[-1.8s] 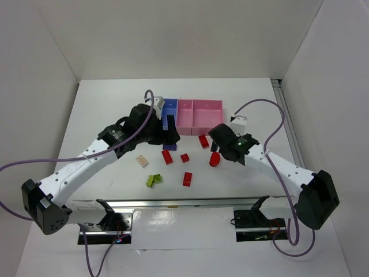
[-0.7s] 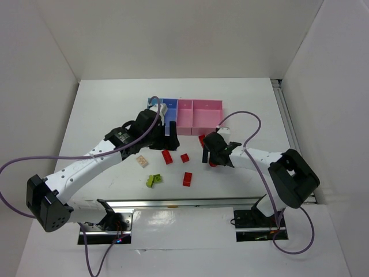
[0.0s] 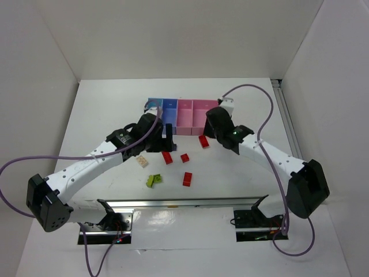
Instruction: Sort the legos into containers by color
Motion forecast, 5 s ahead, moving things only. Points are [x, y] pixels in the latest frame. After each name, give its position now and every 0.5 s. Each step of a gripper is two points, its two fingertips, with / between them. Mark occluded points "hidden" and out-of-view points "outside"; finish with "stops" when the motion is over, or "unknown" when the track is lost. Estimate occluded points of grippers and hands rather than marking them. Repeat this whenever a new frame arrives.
robot's left gripper: [153, 145]/[173, 145] [146, 153]/[165, 152] [144, 154]/[163, 152] [144, 153]/[164, 152] [144, 153]/[164, 151] [145, 155]/[164, 155] [147, 152]/[167, 152] [148, 150]/[168, 150] [147, 149]/[167, 149] [148, 144]/[168, 144] [156, 137]/[175, 136]
robot's right gripper: [207, 128]/[217, 130] [203, 109]/[212, 111] [202, 112]/[219, 114] [198, 135]/[216, 134] [187, 139]/[206, 137] [187, 141]/[206, 138] [198, 150]/[215, 147] [200, 153]/[217, 150] [199, 144]/[210, 142] [202, 138]/[209, 137] [213, 102]/[219, 103]

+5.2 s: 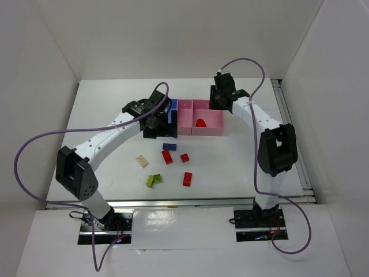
small square red lego: [184, 158] [184, 158] [184, 158] hidden hidden hidden [207, 123] hidden [207, 123] [207, 123] hidden
robot's left gripper: [156, 137]/[175, 136] [144, 138]/[163, 136] [135, 145]/[155, 142] [135, 144]/[154, 141] [133, 142]/[152, 138] [131, 132]/[150, 128] [130, 132]/[149, 129] [128, 136]/[147, 132] [123, 141]/[142, 136] [122, 142]/[141, 138] [124, 145]/[143, 141]
robot's right gripper: [211, 106]/[218, 107] [196, 106]/[211, 106] [184, 146]/[202, 144] [180, 163]/[194, 158] [185, 156]/[191, 154] [196, 117]/[203, 117] [201, 111]/[218, 112] [179, 139]/[195, 135] [161, 161]/[176, 155] [164, 158]/[170, 155] [196, 116]/[203, 116]

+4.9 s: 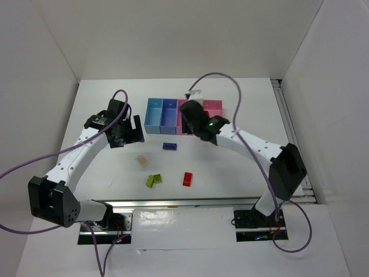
red lego brick: [187, 179] [187, 179] [187, 179] [187, 179] [184, 171] hidden [212, 116] [217, 118] stops
tan lego brick: [142, 161] [142, 161] [142, 161] [142, 161] [142, 161] [142, 161] [142, 161] [142, 161] [142, 160] [141, 159] [150, 112]
robot's left gripper: [123, 145]/[142, 140] [124, 146]/[143, 141] [125, 150]/[143, 146] [126, 150]/[144, 145] [126, 152]/[144, 148] [126, 152]/[144, 147] [126, 158]/[144, 151] [132, 164]/[147, 155] [138, 162]/[147, 156] [138, 161]/[144, 158] [144, 110]/[151, 108]
robot's right gripper: [184, 126]/[191, 125] [200, 110]/[217, 111] [181, 154]/[198, 152] [178, 182]/[195, 178] [181, 174]/[187, 173] [197, 124]/[204, 125] [201, 108]/[216, 111] [204, 102]/[222, 106] [206, 112]/[223, 115] [206, 111]/[223, 114] [210, 110]/[228, 113]

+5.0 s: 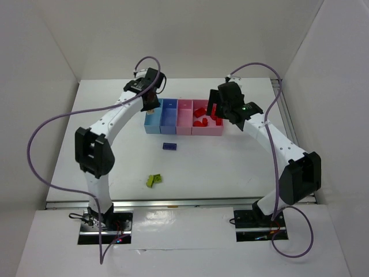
dark blue lego brick: [170, 147] [170, 147] [170, 147] [170, 147] [170, 147] hidden hidden hidden hidden [171, 113] [171, 113]
robot's left gripper: [145, 109]/[152, 107] [144, 112]/[160, 110] [133, 105]/[152, 101] [119, 132]/[137, 124] [109, 129]/[126, 118] [103, 129]/[119, 117] [103, 127]/[119, 115] [108, 134]/[124, 124] stops
robot's right gripper: [210, 110]/[228, 113] [212, 118]/[230, 120] [175, 149]/[191, 141] [165, 148]/[177, 138] [164, 149]/[175, 139] [163, 148]/[169, 143] [167, 135]/[173, 131] [165, 108]/[172, 106] [165, 110]/[176, 107] [155, 176]/[169, 164] [157, 191]/[168, 179]

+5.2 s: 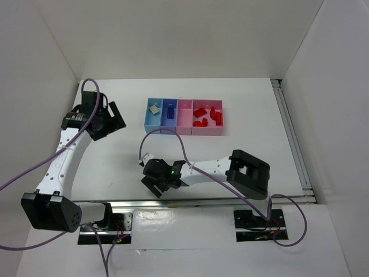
robot's left gripper: [106, 134]/[123, 126] [105, 134]/[122, 125] [105, 134]/[122, 125] [107, 139]/[125, 131] [108, 140]/[126, 132] [108, 140]/[126, 132] [102, 141]/[120, 133] [100, 140]/[118, 131] stops
robot's right gripper: [156, 190]/[167, 178] [153, 182]/[164, 172] [158, 177]/[165, 171] [169, 116]/[178, 113] [177, 109]/[185, 107] [176, 109]/[190, 106] [157, 149]/[173, 139] [144, 184]/[156, 169] [146, 187]/[156, 174] [145, 182]/[153, 173] [145, 177]/[152, 169]

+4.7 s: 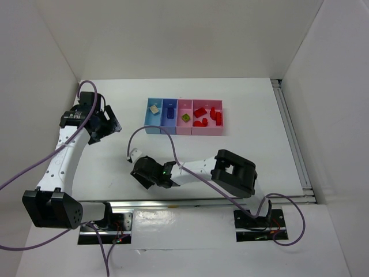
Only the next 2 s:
robot's right gripper: [143, 181]/[150, 172] [148, 167]/[156, 160] [176, 106]/[186, 104] [177, 103]/[194, 101] [219, 91]/[237, 98]

